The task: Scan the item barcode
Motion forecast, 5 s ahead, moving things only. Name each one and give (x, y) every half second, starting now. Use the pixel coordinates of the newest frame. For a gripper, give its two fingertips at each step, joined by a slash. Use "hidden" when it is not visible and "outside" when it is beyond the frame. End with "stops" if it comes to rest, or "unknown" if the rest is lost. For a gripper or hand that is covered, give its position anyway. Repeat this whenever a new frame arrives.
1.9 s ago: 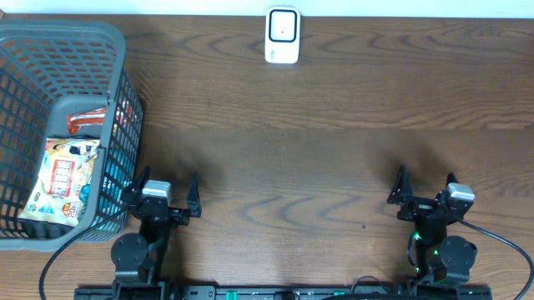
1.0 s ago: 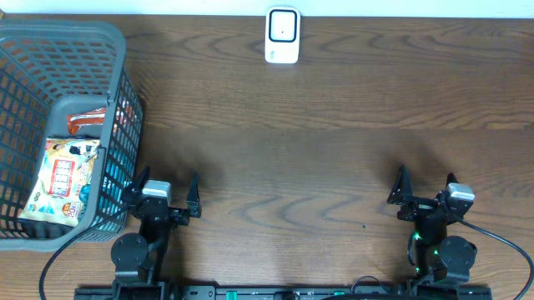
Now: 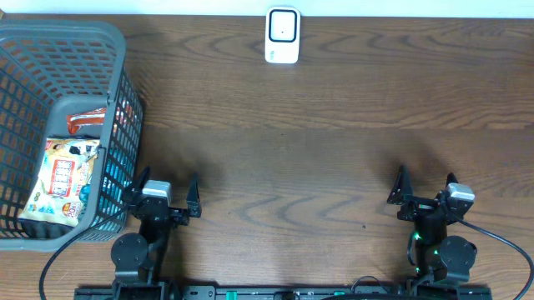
blue mouthwash bottle: (108, 178) (108, 178) (108, 178) (108, 178) (108, 178) (108, 178) (108, 178) (108, 178) (108, 178) (108, 178) (86, 166)
robot's left gripper: (150, 167)/(194, 174) (150, 167)/(194, 174) (162, 165)/(205, 177) (143, 143)/(195, 162) (131, 96)/(184, 99) (23, 116)/(59, 73) (39, 188)/(60, 144) (66, 193)/(100, 163) (88, 200)/(123, 176) (102, 201)/(125, 186) (89, 196)/(114, 180)

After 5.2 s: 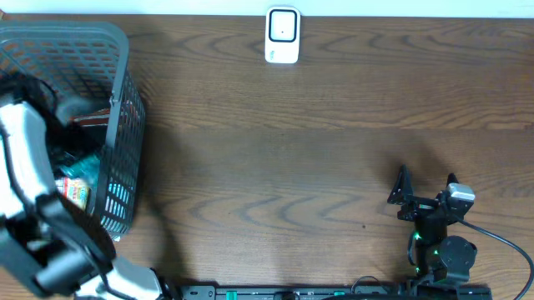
blue mouthwash bottle: (77, 161) (48, 127) (98, 148) hidden hidden hidden hidden hidden hidden hidden (46, 83)
mint green wipes packet: (112, 203) (110, 203) (102, 203) stops
robot's left gripper: (67, 173)/(92, 155) (14, 105)/(35, 85) (75, 87)/(104, 65) (2, 151)/(39, 107) (70, 158)/(109, 138) (91, 178)/(128, 161) (104, 179)/(130, 167) (103, 175)/(127, 164) (86, 160)/(111, 147) (58, 132)/(85, 116) (37, 95)/(57, 70)

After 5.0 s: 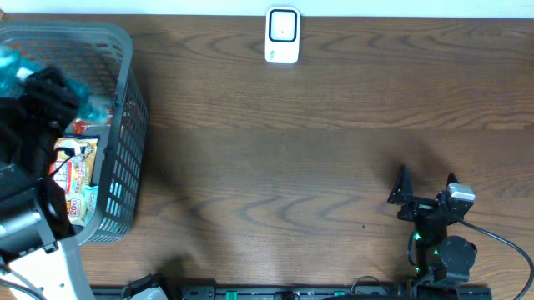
blue mouthwash bottle: (46, 83) (184, 88) (260, 114) (289, 149) (290, 159) stops
robot's left gripper: (37, 95)/(57, 70) (184, 80)/(205, 68) (278, 118)/(300, 112) (282, 152)/(304, 148) (281, 158)/(304, 161) (269, 127)/(308, 136) (91, 67)/(150, 50) (24, 159)/(52, 114) (65, 184)/(88, 147) (87, 206)/(101, 173) (100, 211)/(106, 193)

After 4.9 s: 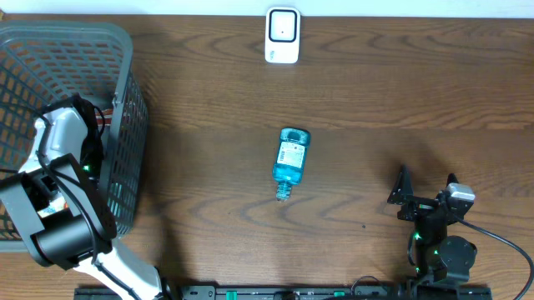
mint green wipes packet: (104, 202) hidden (63, 163) (52, 96) (243, 109) (295, 139) (312, 161) (325, 171) stops
robot's left gripper: (97, 214)/(107, 183) (105, 211)/(105, 209) (54, 146)/(54, 144) (82, 98)/(82, 95) (246, 112)/(248, 112) (305, 145)/(306, 146) (324, 167)/(325, 168) (309, 168)/(333, 185) (266, 80)/(307, 106) (37, 110)/(84, 72) (22, 180)/(34, 132)

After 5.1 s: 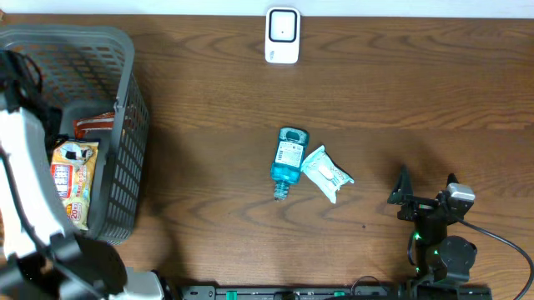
yellow snack bag: (62, 182) (62, 182) (62, 182) (62, 182) (66, 176) (69, 171) (69, 171) (69, 171) (69, 171) (67, 173) (55, 156)
robot's left gripper: (31, 180)/(42, 135) (71, 187)/(52, 155) (87, 201)/(57, 177) (82, 201)/(59, 185) (74, 198)/(73, 197) (19, 143)/(18, 141) (11, 171)/outside (69, 182)/(51, 143) (85, 195)/(70, 163) (72, 184)/(72, 182) (54, 159)/(54, 157)

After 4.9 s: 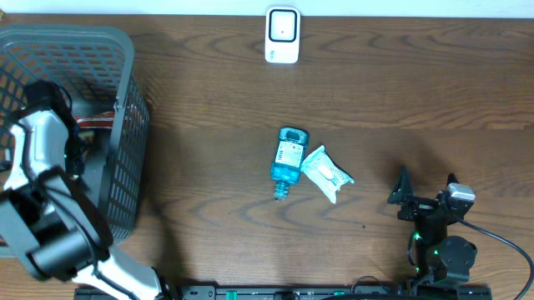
yellow snack bag: (55, 163) (57, 127) (89, 150) (89, 150) (90, 151) (88, 153) (71, 125) (78, 84) (207, 112) (230, 140) (239, 151)
robot's left gripper: (63, 169)/(62, 168) (42, 120)/(41, 118) (27, 132)/(17, 91) (47, 151)/(76, 117) (74, 167)/(106, 148) (97, 157)/(99, 156) (53, 124)/(55, 123) (65, 59)/(67, 57) (210, 103)/(212, 103) (238, 139)/(240, 139) (229, 128)/(248, 125)

